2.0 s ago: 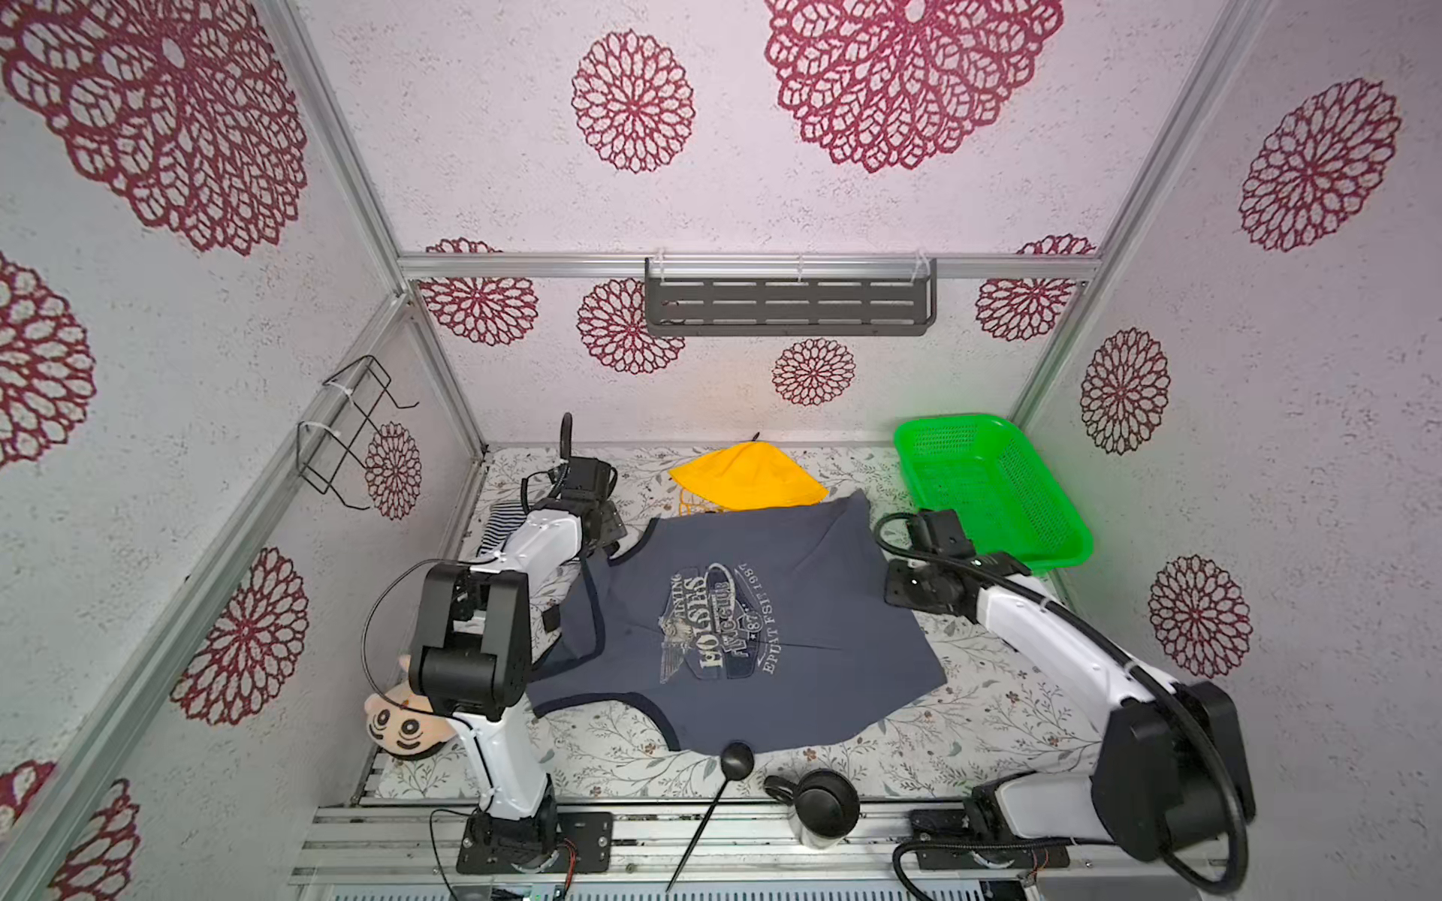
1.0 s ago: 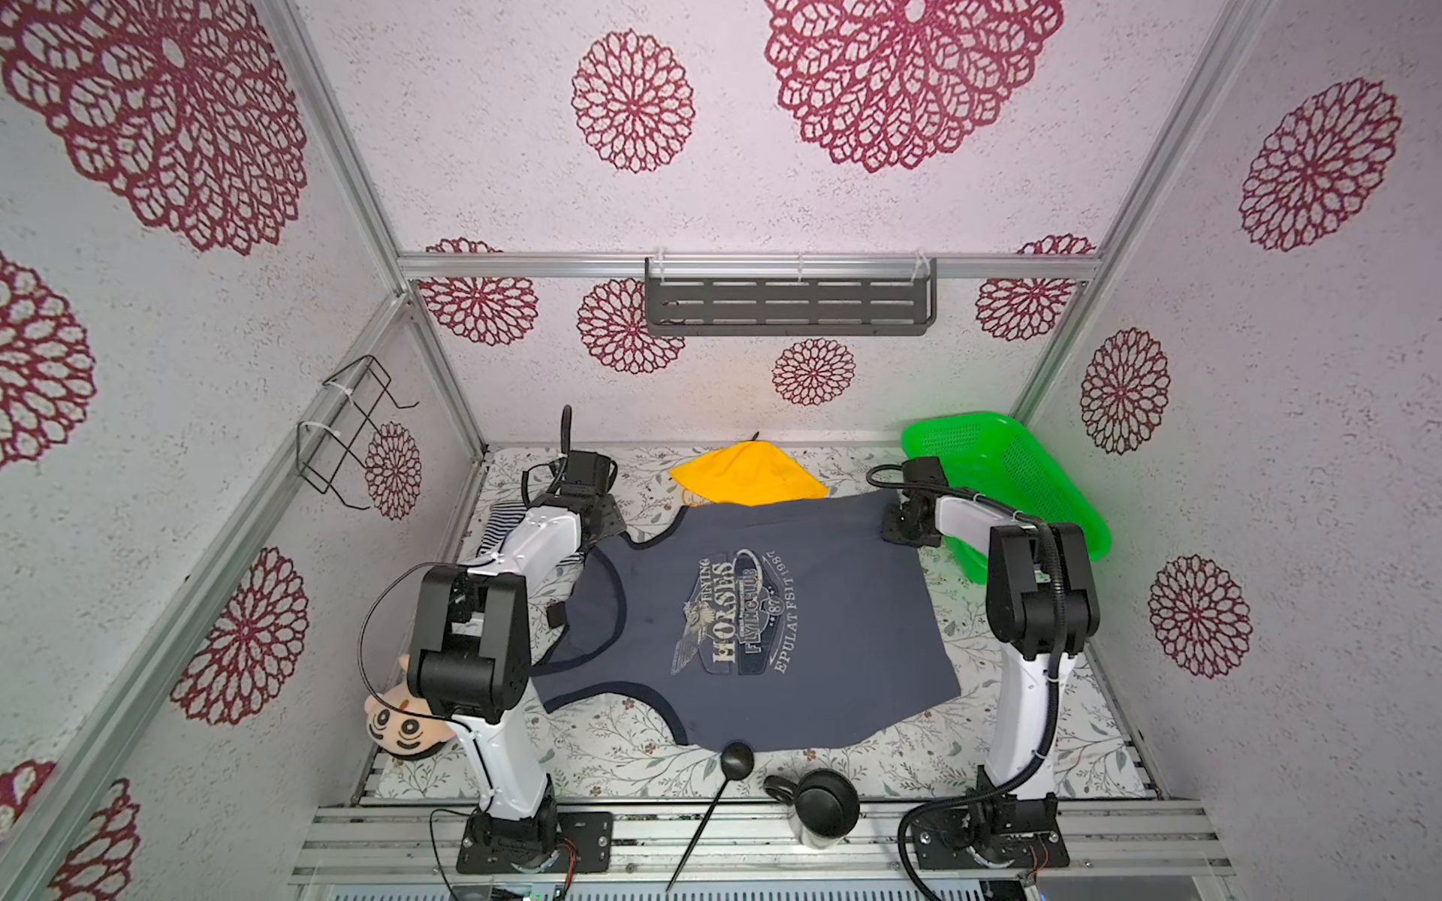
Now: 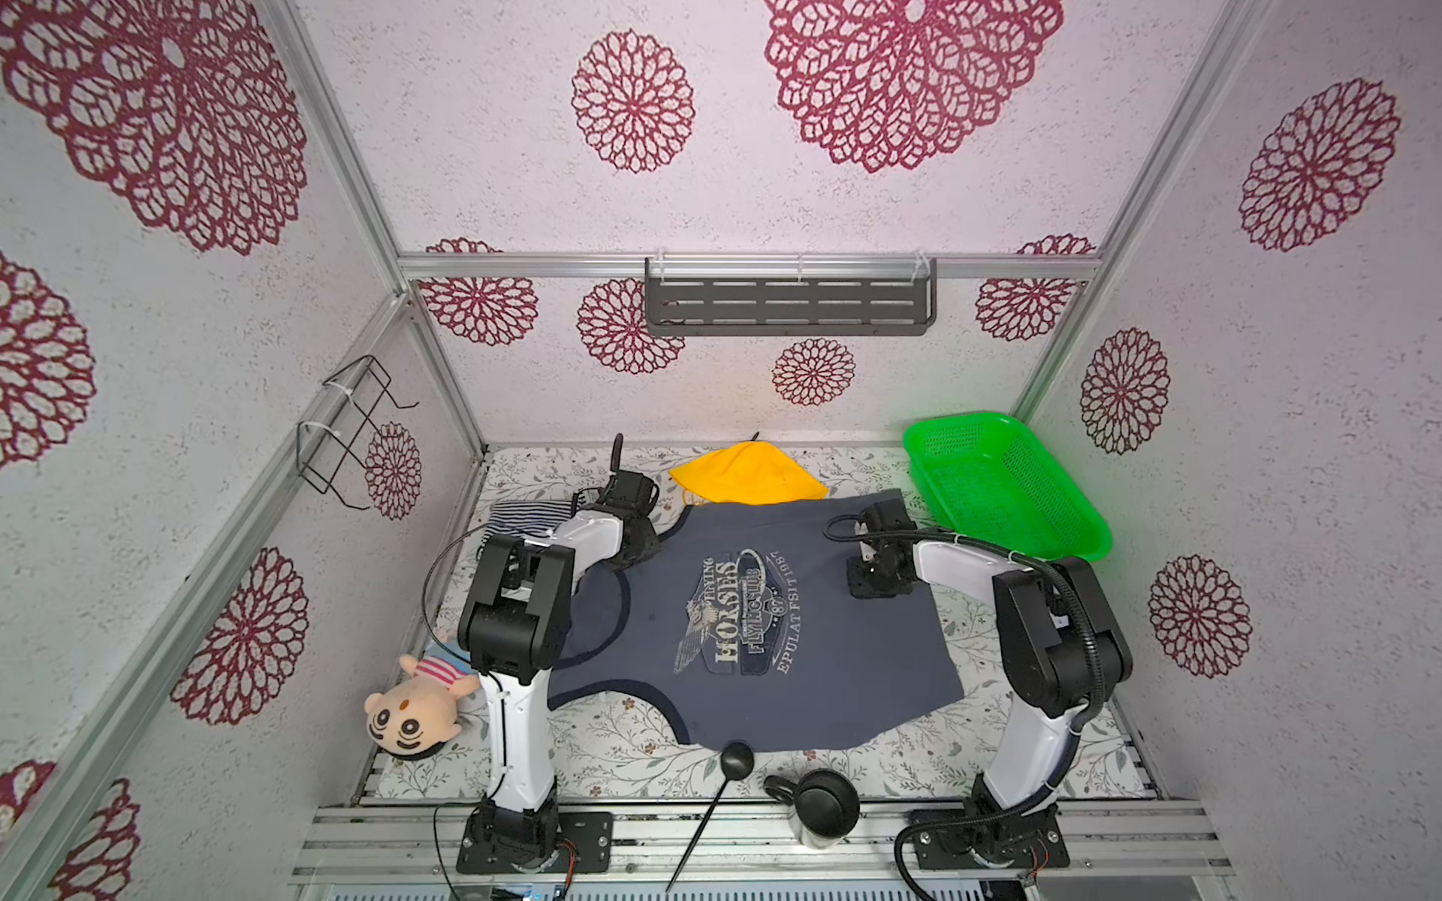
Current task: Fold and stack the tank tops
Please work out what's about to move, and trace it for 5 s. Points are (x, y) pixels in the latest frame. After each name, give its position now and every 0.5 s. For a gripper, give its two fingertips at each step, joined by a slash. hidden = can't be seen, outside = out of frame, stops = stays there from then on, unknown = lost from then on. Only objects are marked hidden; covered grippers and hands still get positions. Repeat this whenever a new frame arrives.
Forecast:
dark blue printed tank top: (755, 622) (755, 604) (755, 599) stops
left gripper: (635, 556)/(651, 554) (629, 534)/(644, 529) (638, 525)/(660, 520) (638, 606)/(660, 601) (638, 606)/(660, 601) (638, 606)/(660, 601) (635, 610)/(658, 606) (634, 607)/(656, 602) (632, 609)/(655, 603) (618, 615)/(642, 609) (595, 622)/(621, 615)
right gripper: (852, 581)/(856, 597) (854, 538)/(856, 550) (906, 583)/(910, 604) (910, 678)/(917, 701) (892, 669)/(901, 689) (894, 665)/(903, 686) (890, 669)/(894, 678) (873, 615)/(878, 624) (876, 584)/(881, 596) (911, 592)/(918, 605) (907, 606)/(914, 615)

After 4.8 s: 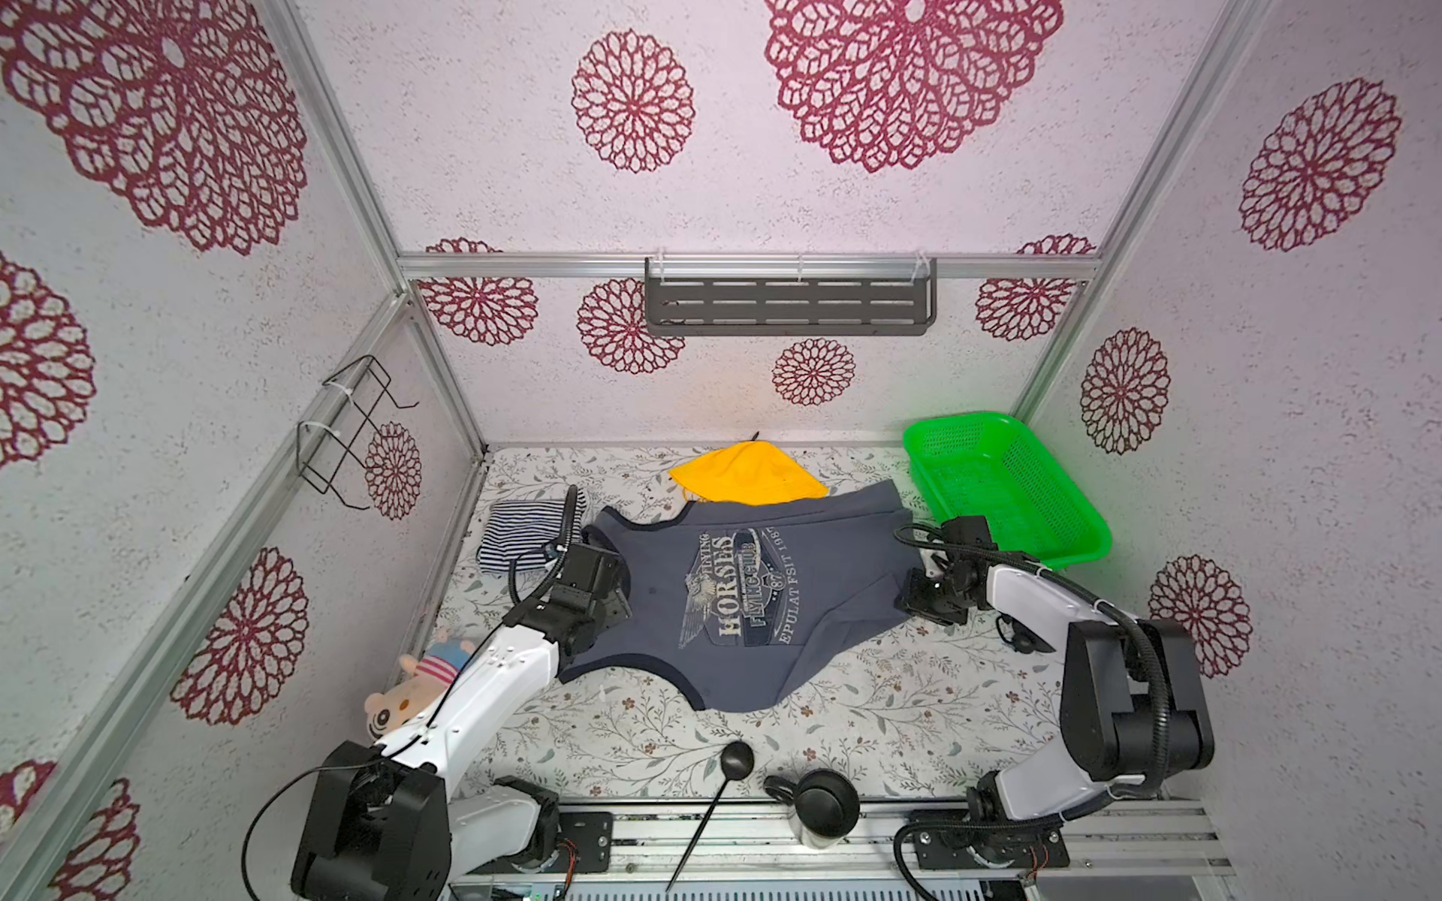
left gripper: (599, 619)/(624, 613) (589, 626)/(615, 618) (578, 634)/(604, 625) (562, 655)/(586, 646) (556, 682)/(578, 673) (554, 678)/(570, 671) (552, 674)/(563, 669) (548, 630)/(557, 626) (546, 598)/(555, 593) stops
right gripper: (899, 599)/(906, 608) (920, 615)/(927, 624) (942, 639)/(949, 648) (961, 681)/(968, 690) (958, 684)/(965, 693) (960, 683)/(967, 692) (962, 681)/(968, 690) (949, 632)/(956, 641) (936, 592)/(940, 601) (929, 565)/(933, 574) (922, 557)/(926, 566)

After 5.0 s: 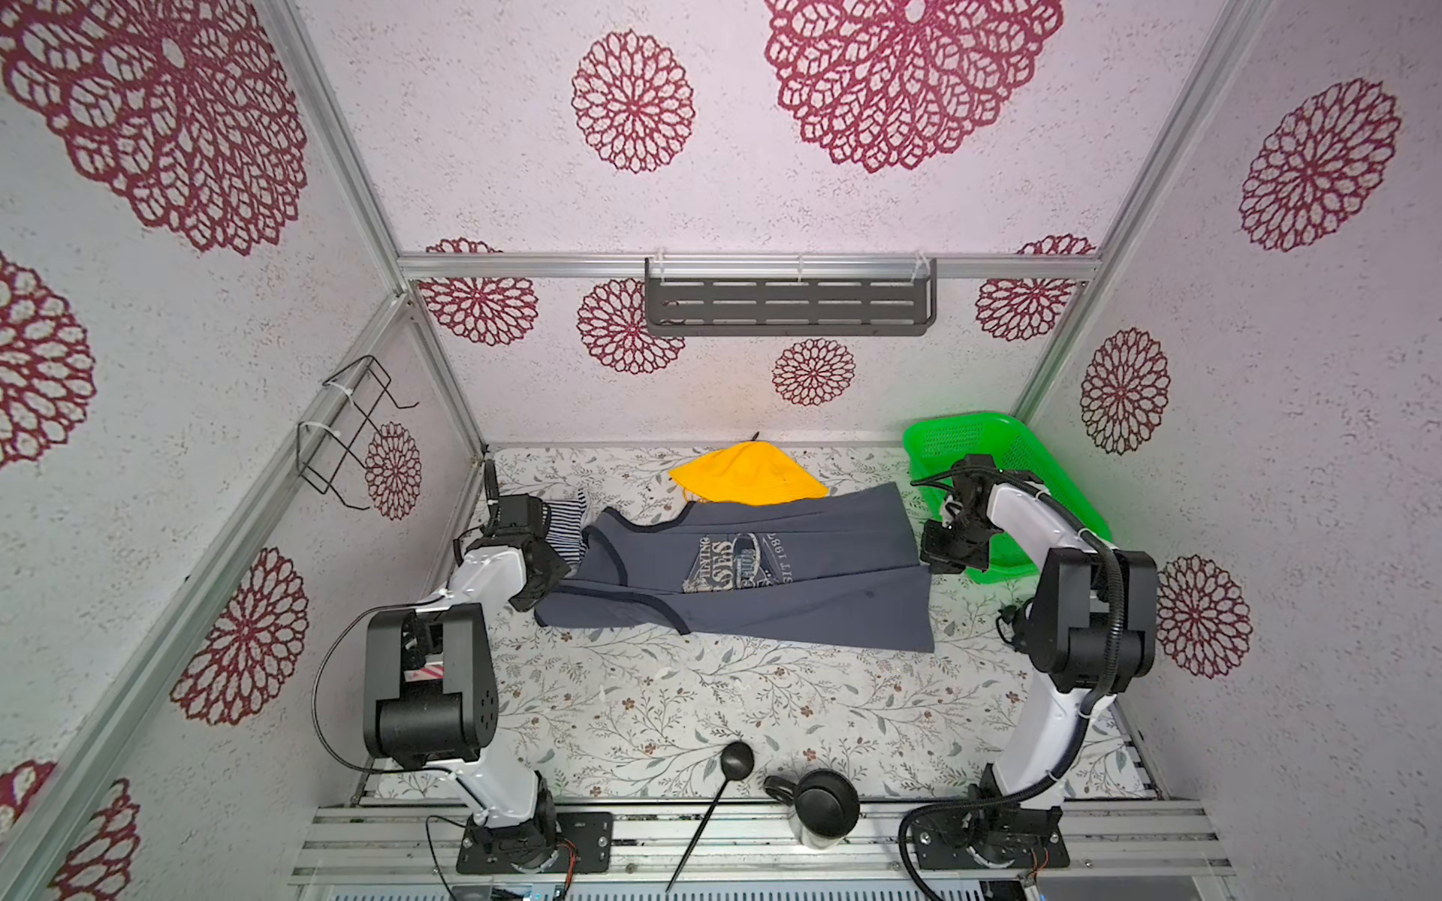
left gripper: (545, 588)/(554, 583) (548, 568)/(574, 561) (636, 618)/(660, 609) (674, 635)/(696, 626) (680, 629)/(690, 624) (666, 591)/(675, 587) (636, 578)/(649, 572) (561, 620)/(583, 611) (553, 621)/(574, 612) (556, 620)/(566, 615) (547, 660)/(556, 656)
right gripper: (922, 556)/(926, 565) (917, 538)/(926, 556) (913, 565)/(923, 581) (910, 581)/(922, 597) (910, 581)/(922, 597) (910, 583)/(921, 599) (906, 593)/(917, 609) (902, 621)/(912, 637) (903, 628)/(912, 643) (911, 632)/(918, 642) (926, 652)/(933, 661)

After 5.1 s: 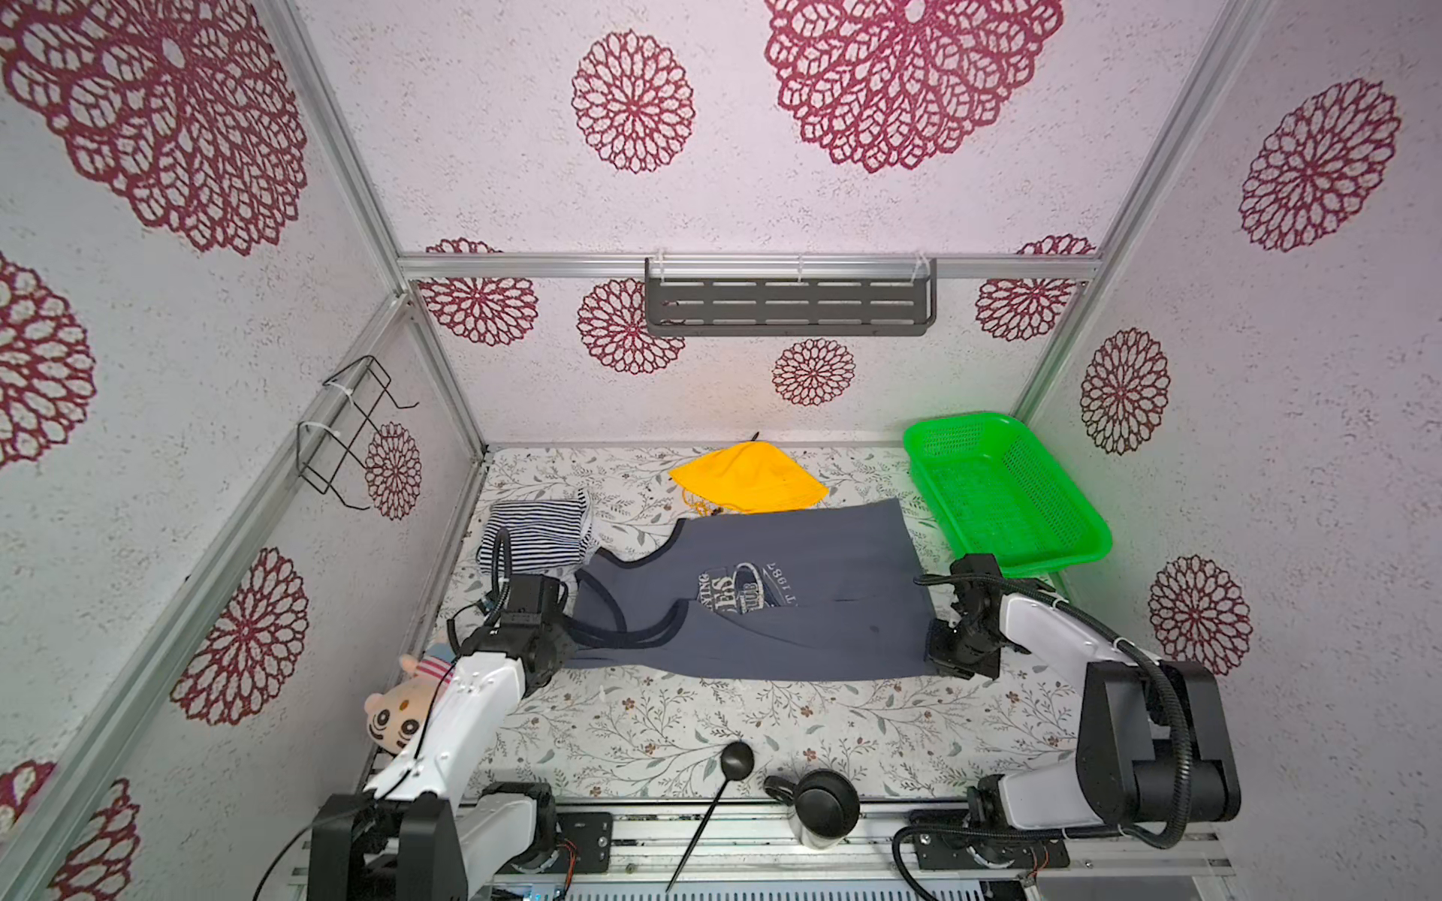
dark blue printed tank top: (753, 592) (753, 605) (753, 610) (753, 610) (753, 610) (753, 610) (753, 608) (753, 608) (753, 608) (751, 616) (750, 627)
left gripper: (545, 667)/(554, 662) (556, 607)/(576, 599) (575, 577)/(598, 568) (595, 575)/(617, 566) (593, 573)/(615, 565) (612, 560)/(633, 554) (667, 540)/(689, 535) (676, 538)/(697, 533) (681, 537)/(693, 534) (693, 560)/(703, 558) (698, 591)/(707, 589)
right gripper: (928, 655)/(935, 664) (922, 577)/(930, 591) (908, 528)/(917, 544) (889, 510)/(896, 525) (883, 510)/(889, 523) (886, 508)/(891, 519) (887, 505)/(892, 514) (888, 506)/(892, 515) (888, 510)/(892, 519) (905, 541)/(910, 550) (923, 575)/(928, 584)

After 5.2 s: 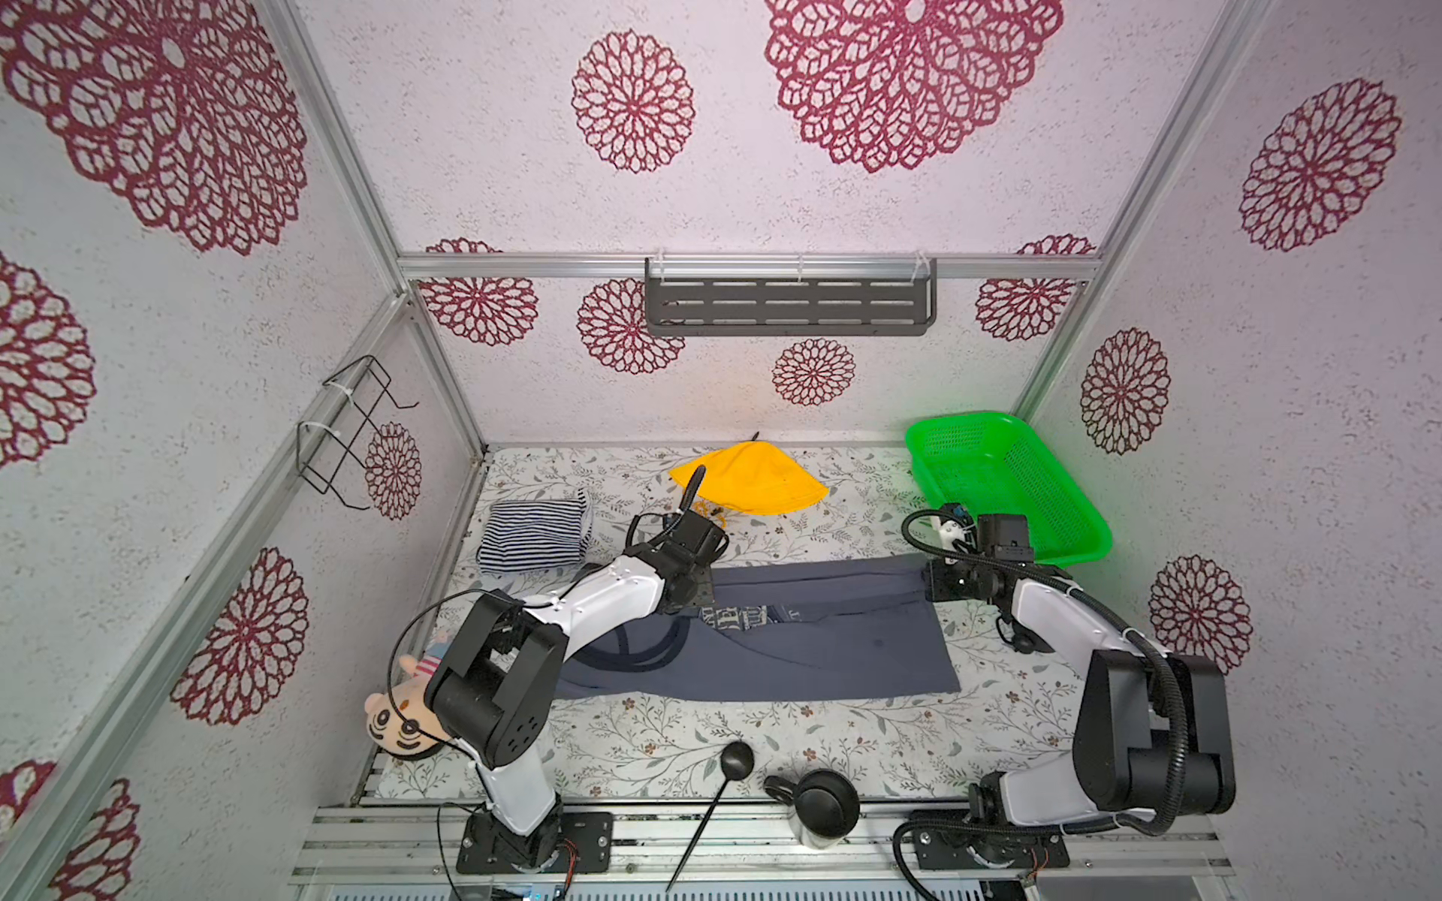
left gripper: (696, 604)/(705, 601) (700, 601)/(717, 596) (714, 616)/(737, 610) (726, 628)/(735, 626) (728, 594)/(737, 591) (730, 559)/(739, 557) (719, 539)/(734, 535) (671, 552)/(693, 546) (642, 577)/(661, 571) (662, 543)/(674, 538) (675, 505)/(686, 502)
right gripper: (928, 588)/(933, 597) (912, 578)/(919, 592) (879, 588)/(886, 606) (872, 614)/(876, 623) (872, 618)/(876, 627) (872, 623)/(876, 632) (844, 628)/(852, 641) (862, 607)/(874, 624) (865, 614)/(876, 629) (854, 617)/(865, 631) (796, 614)/(803, 623)

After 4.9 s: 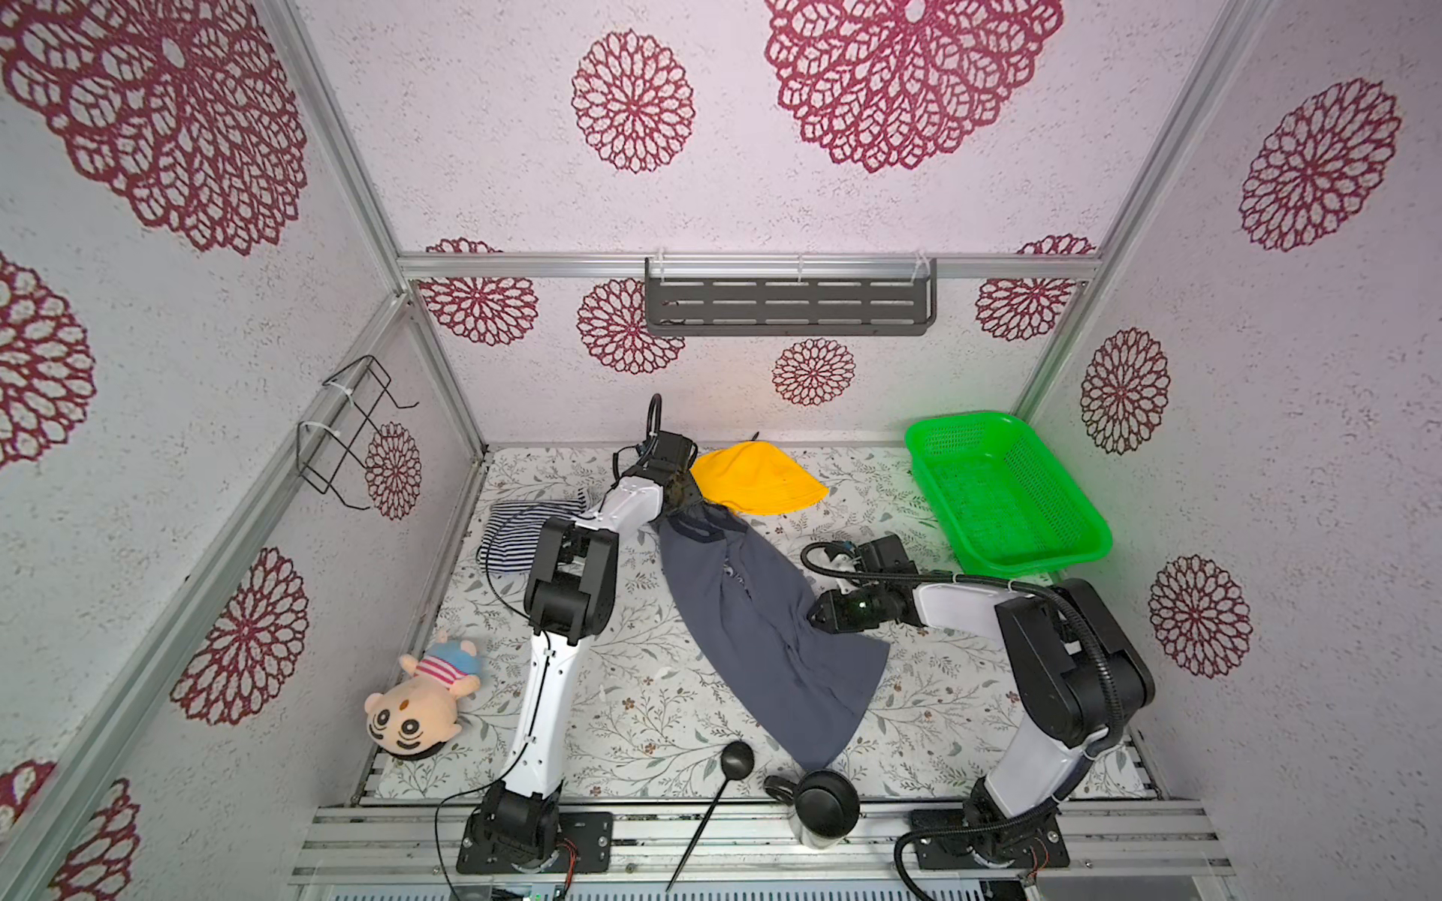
dark blue printed tank top: (762, 626) (725, 613) (721, 610) (719, 609) (717, 608) (713, 602) (710, 595) (707, 590) (707, 590) (707, 583) (717, 604)
left gripper: (676, 509)/(687, 507) (669, 489)/(680, 484) (644, 493)/(665, 480) (689, 601)/(710, 589) (735, 710)/(755, 698) (703, 710)/(723, 699) (672, 711)/(692, 700) (650, 711)/(669, 701) (669, 707)/(678, 701) (674, 687)/(683, 680) (687, 732)/(699, 725)
right gripper: (811, 615)/(818, 624) (735, 608)/(741, 619) (804, 590)/(816, 608) (811, 607)/(822, 625) (818, 624)/(829, 642) (810, 636)/(821, 653) (802, 648)/(813, 664) (795, 659)/(805, 673) (791, 667)/(798, 673) (798, 655)/(804, 664) (831, 687)/(840, 698)

